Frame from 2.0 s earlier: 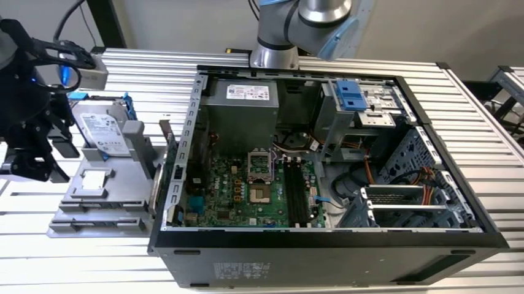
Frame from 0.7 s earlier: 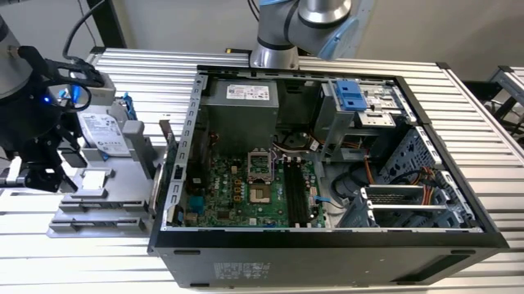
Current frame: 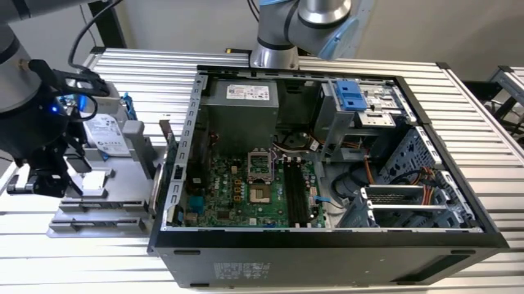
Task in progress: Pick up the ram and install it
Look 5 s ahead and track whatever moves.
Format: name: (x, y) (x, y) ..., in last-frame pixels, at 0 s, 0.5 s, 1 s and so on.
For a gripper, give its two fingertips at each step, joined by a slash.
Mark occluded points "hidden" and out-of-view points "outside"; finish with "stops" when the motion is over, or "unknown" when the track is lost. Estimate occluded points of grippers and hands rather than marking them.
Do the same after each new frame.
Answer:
gripper: (85, 154)/(65, 205) (87, 158)/(67, 209) (87, 164)/(68, 214) (88, 168)/(69, 219) (90, 172)/(71, 223) (92, 175)/(73, 226) (93, 178)/(75, 229) (94, 182)/(76, 233) (95, 185)/(77, 236) (96, 188)/(78, 238) (98, 190)/(80, 240)

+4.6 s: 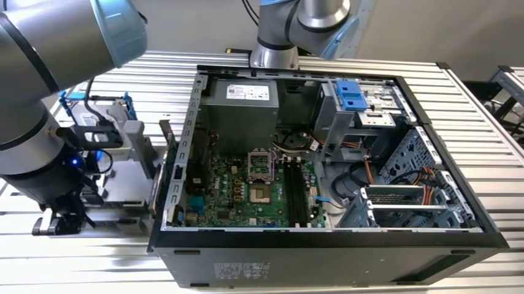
gripper: (97, 188)/(78, 238) (98, 190)/(80, 240) (99, 193)/(82, 242) (101, 195)/(83, 244) (102, 196)/(85, 245) (102, 196)/(85, 245) (102, 196)/(85, 245) (102, 197)/(85, 245) (102, 196)/(85, 245) (101, 195)/(84, 244) (96, 221)/(96, 221)

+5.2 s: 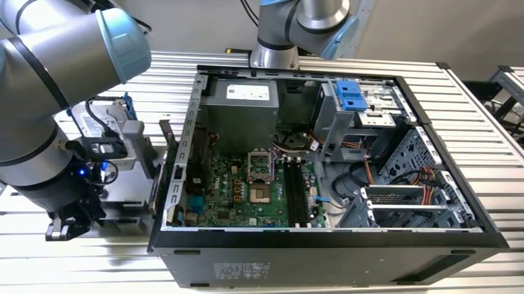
RAM stick: (97, 222) (96, 222) (96, 221) (96, 221) (94, 219) (90, 214) (86, 210) (82, 206) (79, 202) (76, 198) (73, 194)
gripper: (96, 221)/(96, 221) (96, 221)/(96, 221) (95, 221)/(95, 221) (96, 221)/(96, 221) (95, 221)/(95, 221) (89, 212)/(89, 212) (85, 208)/(85, 208) (82, 204)/(82, 204) (78, 200)/(78, 200) (75, 196)/(75, 196) (71, 191)/(71, 191)

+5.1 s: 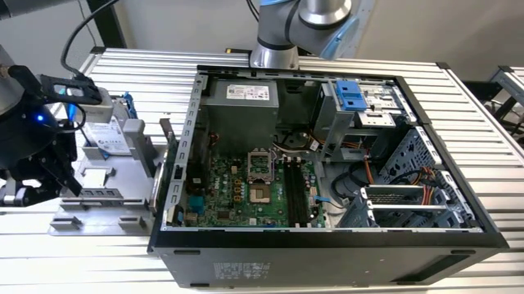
RAM stick: (72, 194) (67, 186) (61, 179) (54, 170) (47, 161) (38, 152) (33, 147) (32, 146) (32, 146) (39, 146) (51, 146)
gripper: (70, 189)/(70, 189) (64, 183)/(64, 183) (58, 176)/(58, 176) (51, 167)/(51, 167) (44, 157)/(44, 157) (35, 147)/(35, 147) (31, 142)/(31, 142) (31, 141)/(31, 141) (31, 141)/(31, 141) (37, 141)/(37, 141) (51, 142)/(51, 142)

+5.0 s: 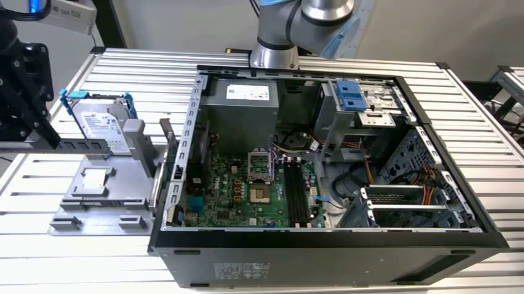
RAM stick: (51, 146) (66, 146) (80, 146) (95, 147) (111, 147) (127, 147) (142, 147) (158, 147) (174, 148) (191, 148) (206, 148)
gripper: (51, 142)/(51, 142) (66, 142)/(66, 142) (82, 142)/(82, 142) (98, 142)/(98, 142) (115, 142)/(115, 142) (131, 143)/(131, 143) (147, 143)/(147, 143) (163, 143)/(163, 143) (179, 143)/(179, 143) (195, 143)/(195, 143) (210, 144)/(210, 144)

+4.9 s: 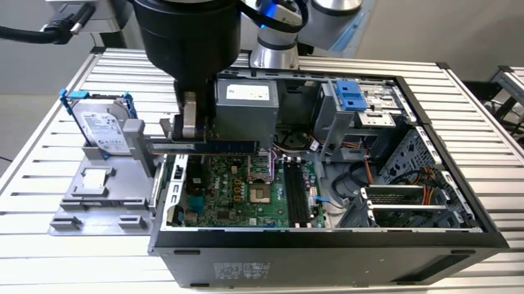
RAM stick: (204, 148) (214, 148) (224, 148) (231, 148) (232, 148) (239, 148) (251, 148) (262, 148) (274, 148) (292, 148) (310, 148)
gripper: (207, 144)/(207, 144) (218, 144)/(218, 144) (231, 144)/(231, 144) (236, 144)/(236, 144) (236, 144)/(236, 144) (236, 144)/(236, 144) (244, 144)/(244, 144) (261, 144)/(261, 144) (279, 144)/(279, 144) (296, 145)/(296, 145) (314, 145)/(314, 145)

